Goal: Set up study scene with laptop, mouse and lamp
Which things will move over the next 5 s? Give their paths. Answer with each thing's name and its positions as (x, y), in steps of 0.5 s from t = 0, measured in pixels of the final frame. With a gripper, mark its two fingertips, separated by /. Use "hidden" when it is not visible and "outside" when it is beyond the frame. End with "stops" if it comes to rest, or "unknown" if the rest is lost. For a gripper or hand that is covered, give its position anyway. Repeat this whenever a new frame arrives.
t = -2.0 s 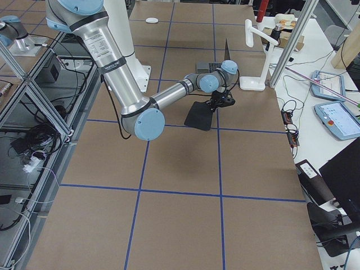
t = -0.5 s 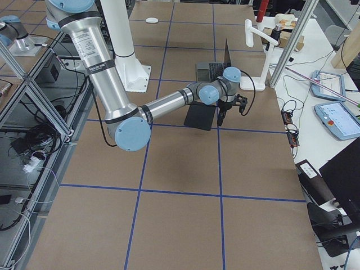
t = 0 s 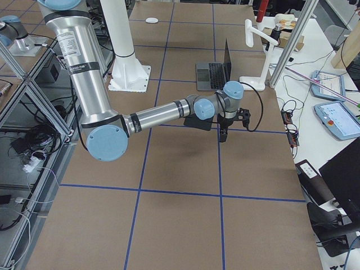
robot's left gripper: outside outside outside outside outside outside/(156, 0) outside outside outside outside outside
robot's right gripper: (222, 128)/(221, 142) (220, 134)/(219, 148) (218, 136)/(218, 150) stops

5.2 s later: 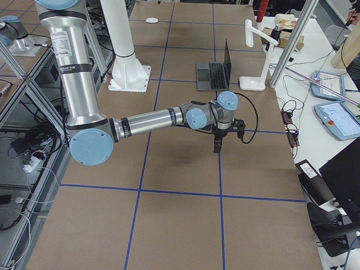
robot's left gripper: outside/(156, 2) (159, 3)/(160, 5) (159, 4)/(162, 5) (168, 3)/(169, 6) (168, 7)/(167, 12) (162, 11)/(160, 17) (157, 8)/(155, 13) (155, 10)/(153, 14) (154, 11)/(152, 17) stops

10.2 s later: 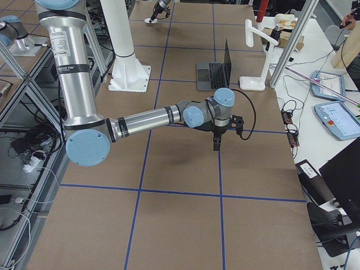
white computer mouse: (151, 21) (150, 22) (151, 25) (152, 28) (156, 30) (160, 33) (166, 36) (173, 41) (180, 45) (185, 50) (189, 54)
robot's left gripper: (149, 18)/(148, 21) (148, 20)/(147, 23) (149, 23)/(148, 26) (150, 27)/(150, 29) (154, 30)/(154, 32) (157, 31)/(157, 33) (164, 35)/(164, 38) (173, 40)/(173, 43) (179, 44)/(180, 47) (183, 45)/(184, 49) (187, 50)/(188, 54)

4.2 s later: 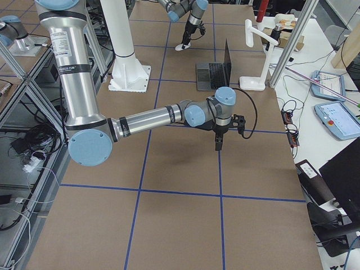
white computer mouse: (182, 47) (186, 51) (190, 55) (193, 61) (193, 70) (193, 79) (194, 87) (195, 93) (194, 97) (193, 100) hidden
robot's left gripper: (181, 44)/(181, 48) (184, 46)/(185, 50) (189, 51)/(190, 56) (191, 58)/(193, 63) (191, 67)/(193, 72) (192, 76)/(195, 81) (193, 83)/(196, 88) (195, 89)/(198, 95) (194, 95)/(197, 100) (190, 99)/(193, 104) (193, 100)/(197, 105)

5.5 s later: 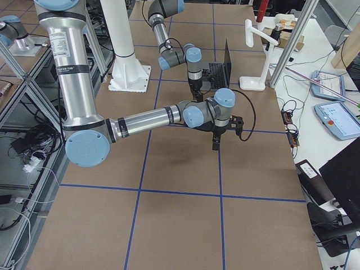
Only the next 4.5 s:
robot's left gripper: (195, 100)/(199, 105) (195, 99)/(200, 105) (195, 98)/(201, 104) (192, 88)/(197, 96) (192, 66)/(195, 73) (202, 43)/(201, 49) (210, 18)/(208, 24) outside/(208, 3) outside outside
robot's right gripper: (216, 135)/(215, 149) (216, 134)/(215, 149) (216, 134)/(215, 148) (217, 133)/(216, 148) (217, 133)/(217, 147) (218, 133)/(217, 148) (216, 144)/(216, 160) (210, 162)/(212, 181) (207, 167)/(210, 187) (208, 166)/(210, 186)

